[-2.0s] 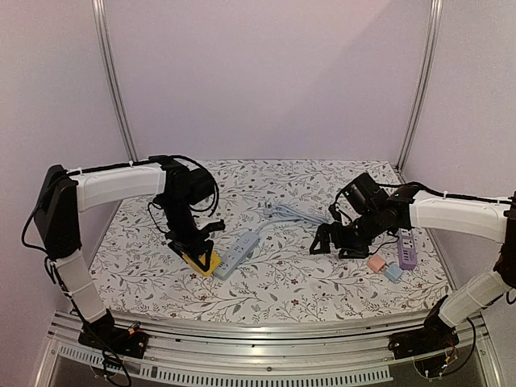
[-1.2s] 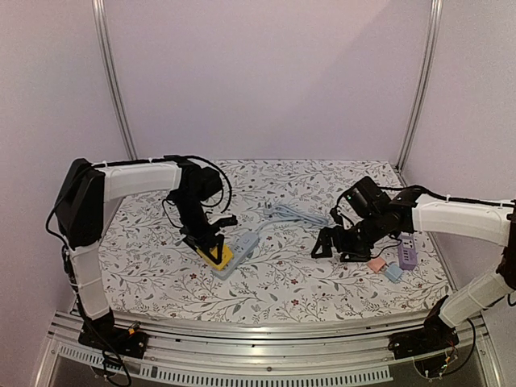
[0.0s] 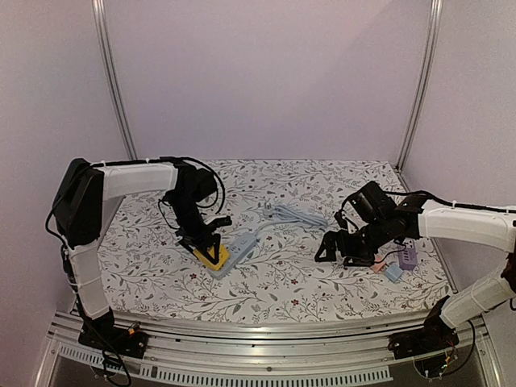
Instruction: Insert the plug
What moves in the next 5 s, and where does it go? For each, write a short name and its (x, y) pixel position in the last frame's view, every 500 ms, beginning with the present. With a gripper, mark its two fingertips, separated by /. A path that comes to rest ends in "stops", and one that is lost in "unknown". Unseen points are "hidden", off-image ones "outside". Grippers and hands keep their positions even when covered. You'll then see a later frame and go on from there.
robot's right gripper: (316, 259)/(343, 264) (316, 259)/(343, 264) (315, 260)/(343, 265) (315, 260)/(343, 265) (316, 262)/(343, 267) (317, 264)/(345, 269) (319, 265)/(346, 270) (320, 266)/(347, 271) (320, 266)/(347, 271) (311, 258)/(339, 263) (304, 254)/(332, 257)

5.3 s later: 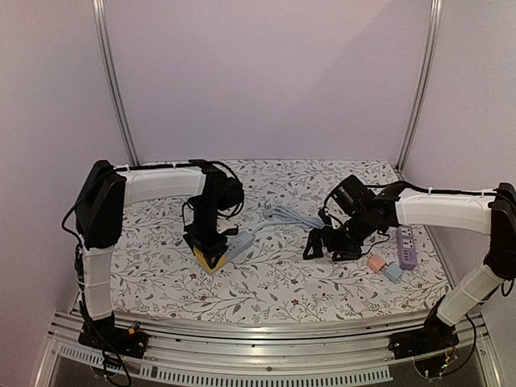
robot's left gripper: (199, 257)/(213, 269) (199, 257)/(214, 269) (199, 256)/(213, 269) (200, 256)/(213, 268) (199, 249)/(217, 266) (197, 236)/(219, 256) (186, 206)/(211, 228) (156, 171)/(186, 193) (120, 158)/(156, 173) (137, 158)/(173, 165) (155, 164)/(188, 170)
robot's right gripper: (304, 257)/(332, 260) (300, 255)/(328, 256) (300, 256)/(328, 257) (300, 255)/(327, 256) (297, 254)/(325, 255) (296, 255)/(324, 256) (293, 248)/(322, 249) (290, 239)/(320, 240) (297, 239)/(328, 238) (313, 230)/(345, 232) (346, 247)/(378, 251)

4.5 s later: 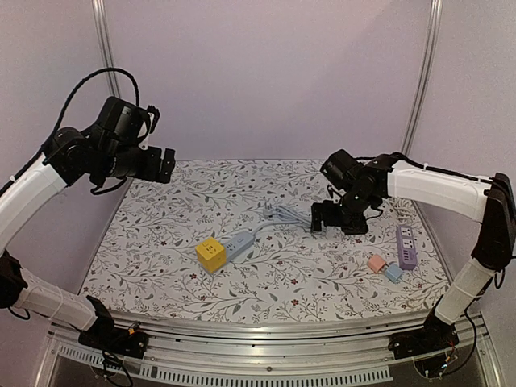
small pink plug: (377, 263) (377, 263) (377, 263) (377, 263) (370, 263) (369, 264) (369, 264) (368, 264) (368, 263) (362, 253) (350, 234)
robot's left gripper: (137, 158)/(173, 165) (155, 164)/(188, 170) (163, 169)/(194, 175) (161, 173)/(192, 179) (159, 175)/(190, 179) (159, 175)/(190, 179) (159, 179)/(190, 183) (160, 179)/(190, 183) (160, 179)/(190, 183) (158, 183)/(188, 188) (151, 180)/(185, 182)
robot's right gripper: (313, 230)/(345, 232) (346, 247)/(378, 251) (357, 257)/(388, 258) (356, 257)/(386, 256) (352, 263)/(379, 263) (357, 268)/(380, 270) (358, 268)/(376, 271) (358, 267)/(376, 270) (360, 268)/(373, 269) (354, 259)/(367, 260) (339, 240)/(353, 241)

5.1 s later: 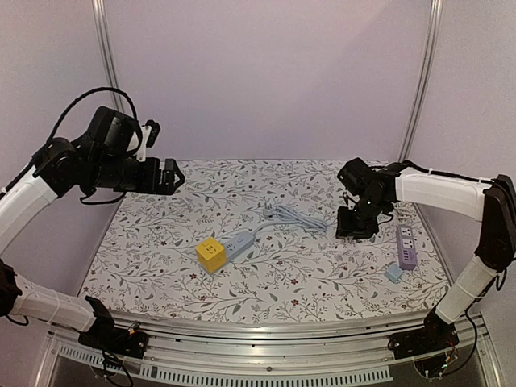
small pink plug: (348, 231) (338, 218) (312, 192) (284, 198) (266, 198) (261, 204) (260, 208) (259, 211) (259, 214) (259, 217) (254, 218)
robot's left gripper: (149, 179)/(183, 179) (127, 171)/(158, 166) (146, 183)/(175, 178) (178, 202)/(205, 194) (202, 201)/(223, 187) (224, 200)/(246, 186) (244, 209)/(264, 199) (250, 211)/(266, 203) (256, 213)/(265, 208) (251, 218)/(265, 212) (256, 223)/(267, 219)
robot's right gripper: (338, 236)/(351, 237) (329, 224)/(342, 224) (305, 199)/(317, 197) (278, 210)/(287, 201) (262, 213)/(269, 199) (258, 220)/(264, 205) (256, 223)/(262, 208) (255, 226)/(261, 210) (256, 230)/(262, 214) (257, 231)/(263, 215) (251, 232)/(258, 217)

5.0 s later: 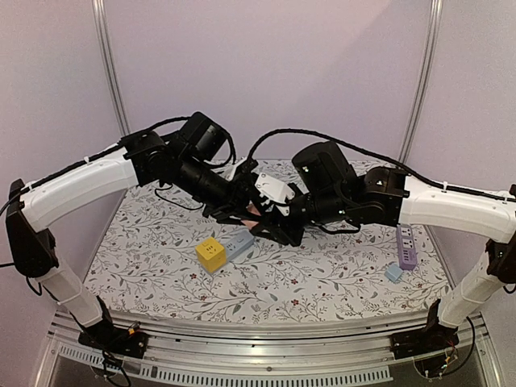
small pink plug: (254, 218) (253, 220) (253, 222) (251, 223) (250, 224) (243, 223) (220, 213) (205, 193) (195, 174) (221, 167) (226, 191)
robot's left gripper: (256, 223)/(267, 219) (254, 225)/(267, 221) (252, 229)/(264, 225) (252, 227)/(263, 224) (251, 228)/(258, 226) (240, 225)/(248, 223) (217, 215)/(225, 214) (201, 194)/(210, 194) (192, 176)/(200, 176) (216, 167)/(223, 169) (223, 194)/(231, 199)
robot's right gripper: (251, 232)/(258, 217) (252, 234)/(258, 218) (252, 237)/(258, 221) (250, 240)/(256, 224) (250, 238)/(257, 222) (242, 243)/(259, 211) (248, 250)/(271, 219) (257, 233)/(287, 209) (260, 200)/(292, 186) (273, 182)/(305, 178) (300, 201)/(332, 195)

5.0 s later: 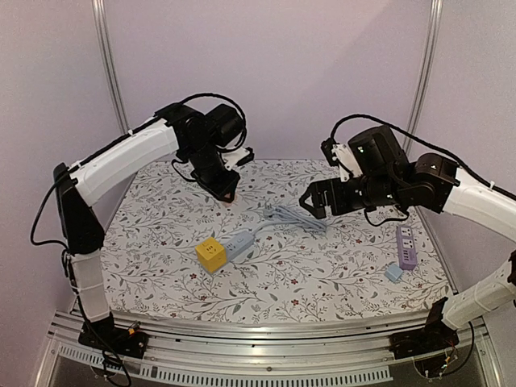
small pink plug: (227, 193) (234, 221) (231, 226) (228, 231) (228, 235) (228, 239) stops
robot's left gripper: (224, 196)/(231, 201) (230, 220)/(236, 226) (223, 231)/(228, 238) (225, 229)/(231, 235) (224, 232)/(230, 239) (224, 236)/(229, 242) stops
robot's right gripper: (301, 202)/(333, 195) (305, 209)/(337, 201) (305, 210)/(337, 202) (301, 212)/(332, 205) (301, 212)/(332, 205) (300, 213)/(332, 206) (300, 217)/(332, 208) (300, 220)/(332, 211) (301, 220)/(332, 211) (300, 221)/(332, 211) (297, 226)/(329, 216)

